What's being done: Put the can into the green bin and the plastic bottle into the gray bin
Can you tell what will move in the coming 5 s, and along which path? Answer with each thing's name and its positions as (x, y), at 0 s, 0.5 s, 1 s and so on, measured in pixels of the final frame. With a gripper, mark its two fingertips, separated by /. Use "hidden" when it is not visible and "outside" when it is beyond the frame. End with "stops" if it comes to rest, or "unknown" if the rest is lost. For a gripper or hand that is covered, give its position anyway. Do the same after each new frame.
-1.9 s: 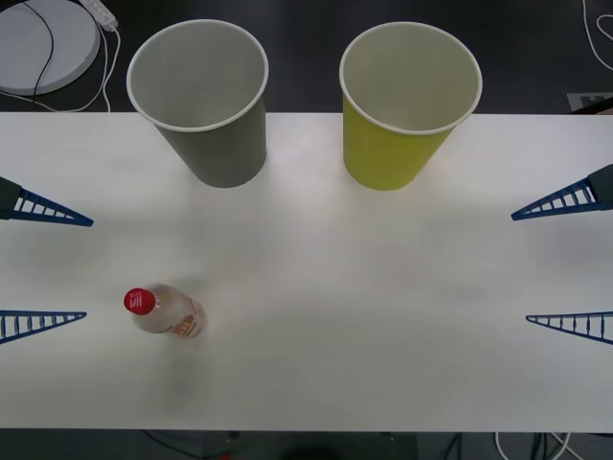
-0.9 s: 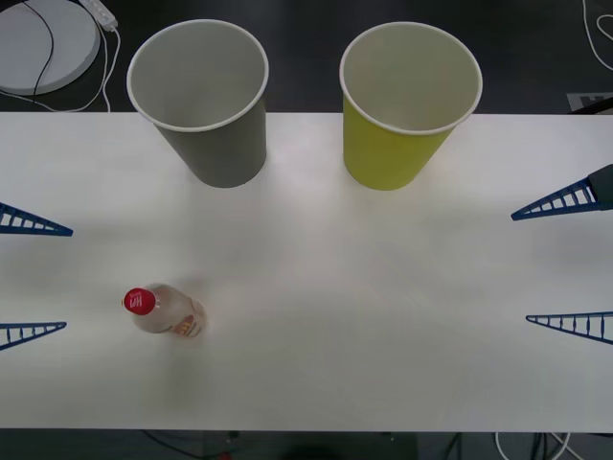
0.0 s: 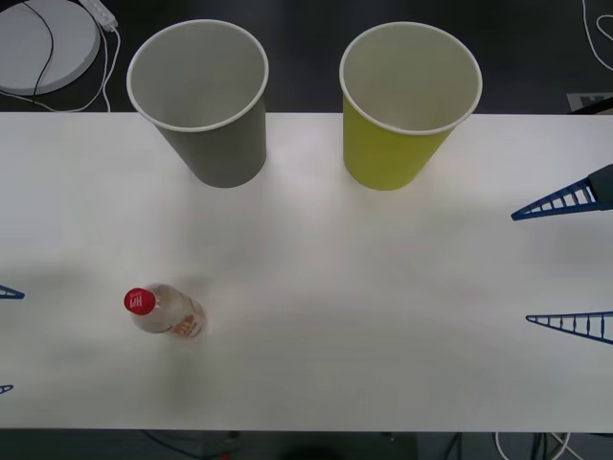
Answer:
robot's left gripper: (11, 384)/(23, 300) (32, 393)/(34, 313) (56, 379)/(51, 306) (94, 372)/(85, 303) (124, 365)/(112, 297) (147, 355)/(132, 289) (164, 350)/(149, 285) (180, 346)/(164, 281) (188, 342)/(171, 277) (191, 340)/(174, 275) (195, 338)/(178, 276)

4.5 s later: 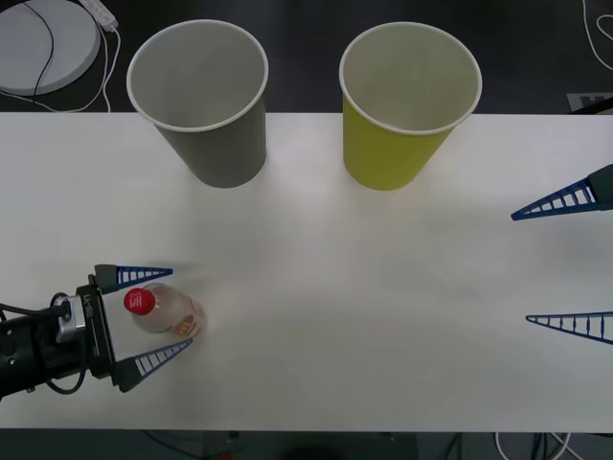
clear plastic bottle with red cap: (168, 310) (169, 311) (171, 312) (172, 312) (160, 309) (148, 307) (129, 298) (106, 277) (77, 248) (56, 231) (35, 215)
robot's left gripper: (191, 340)/(173, 276) (195, 339)/(178, 275) (189, 318)/(184, 299) (189, 315)/(185, 301) (187, 312)/(184, 298) (169, 308)/(165, 292) (147, 298)/(143, 282) (125, 274)/(119, 259) (95, 244)/(88, 230) (77, 227)/(69, 214) (55, 211)/(48, 198)

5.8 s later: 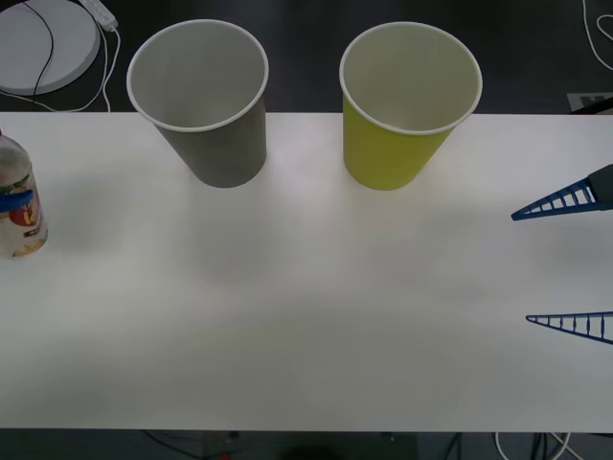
clear plastic bottle with red cap: (9, 194) (1, 176) (1, 157) (1, 137) (2, 118) (14, 95) (25, 73) (39, 54) (64, 49) (90, 44) (107, 42)
robot's left gripper: (26, 183)/(18, 170) (7, 163)/outside (10, 144)/(1, 131) (2, 126)/outside (7, 117)/outside (29, 99)/(22, 87) (44, 73)/(38, 61) (66, 53)/(60, 42) (94, 37)/(88, 26) (121, 28)/(116, 17) (142, 40)/(137, 28)

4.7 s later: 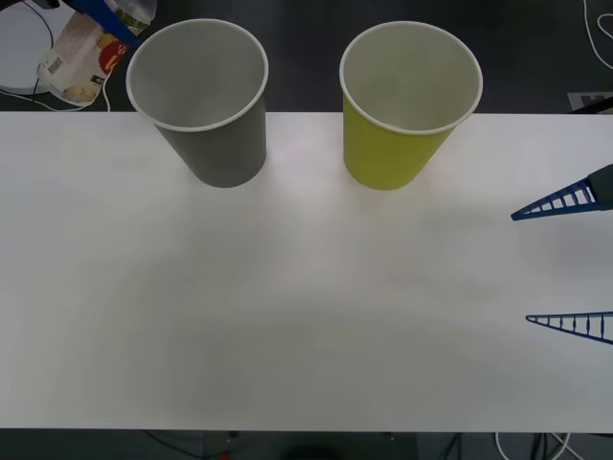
clear plastic bottle with red cap: (102, 42) (113, 42) (118, 26) (128, 16) (142, 15) (148, 14) (172, 34) (231, 95) (215, 99) (209, 101) (209, 101)
robot's left gripper: (132, 34)/(126, 22) (146, 47)/(142, 35) (152, 30)/(148, 18) (164, 18)/(160, 5) (176, 17)/(171, 5) (182, 17)/(178, 5) (187, 15)/(181, 1) (199, 36)/outside (199, 35)/outside (184, 37)/outside (145, 59)/(131, 5)

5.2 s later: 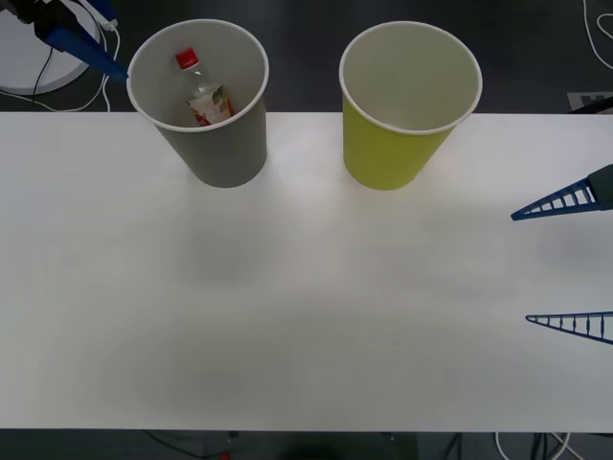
robot's left gripper: (124, 75)/(113, 20) (87, 114)/(85, 60) (77, 124)/(78, 72) (75, 118)/(80, 67) (93, 138)/(96, 86) (96, 155)/(97, 102) (95, 169)/(98, 114) (98, 186)/(104, 129) (95, 219)/(103, 153) (94, 253)/(102, 180) (89, 276)/(96, 199)

